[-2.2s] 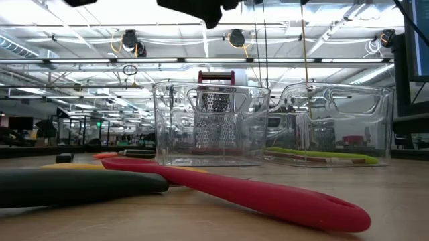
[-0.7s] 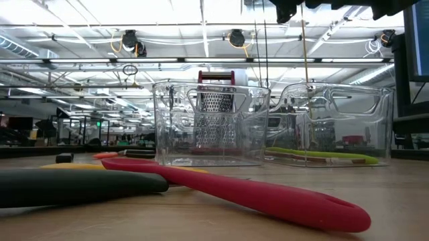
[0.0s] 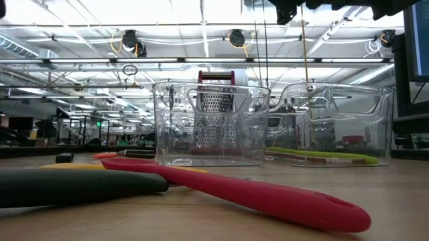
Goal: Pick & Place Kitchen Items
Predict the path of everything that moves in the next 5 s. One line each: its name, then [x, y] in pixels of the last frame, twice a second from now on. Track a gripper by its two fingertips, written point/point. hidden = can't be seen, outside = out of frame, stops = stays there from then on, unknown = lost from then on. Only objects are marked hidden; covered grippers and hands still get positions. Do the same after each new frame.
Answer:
robot's left gripper: outside outside outside outside outside [70, 37]/[71, 36] [102, 23]/[102, 20] [84, 77]/[77, 69] [67, 122]/[38, 129] [75, 138]/[44, 152] [86, 159]/[55, 175]

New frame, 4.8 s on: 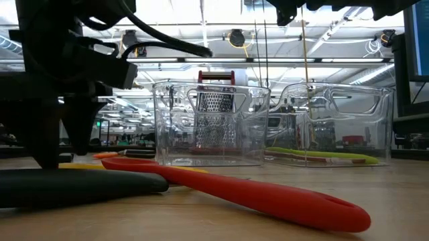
yellow spatula: [125, 172] [125, 172] [125, 172] [126, 165] [121, 141] [104, 101] hidden hidden [100, 14] [111, 18] [129, 33]
robot's left gripper: [78, 154]/[47, 170] [82, 176]/[46, 192] [83, 183]/[47, 193] [65, 188]/[55, 190] [63, 152]/[56, 152] [34, 126]/[26, 124] outside [50, 7]/[43, 1] [51, 31]/[46, 30] [60, 29]/[56, 28] [83, 51]/[78, 53]
robot's right gripper: outside outside outside outside outside outside outside outside outside outside/[167, 6] outside/[171, 30]

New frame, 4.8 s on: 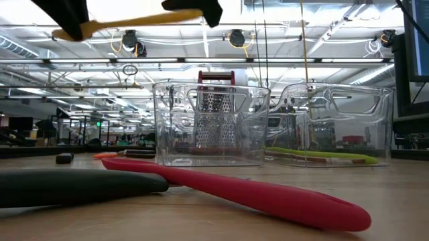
yellow spatula: [126, 23] [134, 48] [139, 36] [137, 38] [144, 45] [149, 48] [155, 47] [156, 54] [156, 55] [151, 48] [127, 10]
robot's left gripper: [81, 38]/[76, 40] [91, 52]/[86, 55] [94, 47]/[89, 50] [92, 50]/[87, 52] [101, 55]/[96, 57] [105, 55]/[100, 57] [110, 54]/[106, 56] [116, 52]/[112, 54] [124, 46]/[113, 53] [115, 12]/[103, 17] outside
robot's right gripper: outside/[164, 12] [176, 0]/[177, 33] [194, 12]/[190, 47] [198, 37]/[197, 62] [192, 19]/[190, 50] [176, 51]/[180, 76] [172, 48]/[176, 69] [174, 59]/[174, 61] [173, 61]/[173, 63] [170, 61]/[171, 63] [145, 19]/[146, 20]

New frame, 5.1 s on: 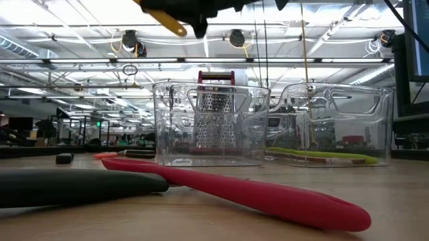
robot's right gripper: [141, 8]/[142, 9] outside outside outside outside outside outside outside outside outside outside

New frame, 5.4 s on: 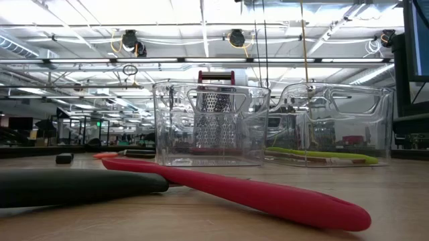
robot's left gripper: outside outside outside outside outside outside outside [78, 0]/outside outside outside outside
robot's right gripper: outside outside outside outside outside outside outside outside outside outside/[242, 42] [240, 71]/[245, 112]

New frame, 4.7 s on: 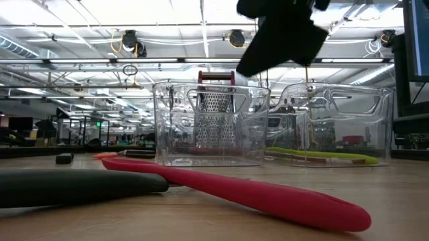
red silicone spoon: [237, 191] [237, 191] [243, 192] [247, 193] [245, 192] [235, 187] [250, 187] [253, 179] [256, 172] stops
black-handled knife: [115, 185] [115, 185] [119, 184] [124, 183] [123, 185] [112, 190] [113, 195] [119, 199] [124, 202] stops
robot's right gripper: [241, 24]/[242, 78] [234, 82]/[241, 116] [225, 192]/[236, 195] [239, 234]/[249, 221] outside outside outside [243, 148]/[244, 149] [225, 73]/[225, 74] [240, 126]/[241, 130] [281, 158]/[277, 157]

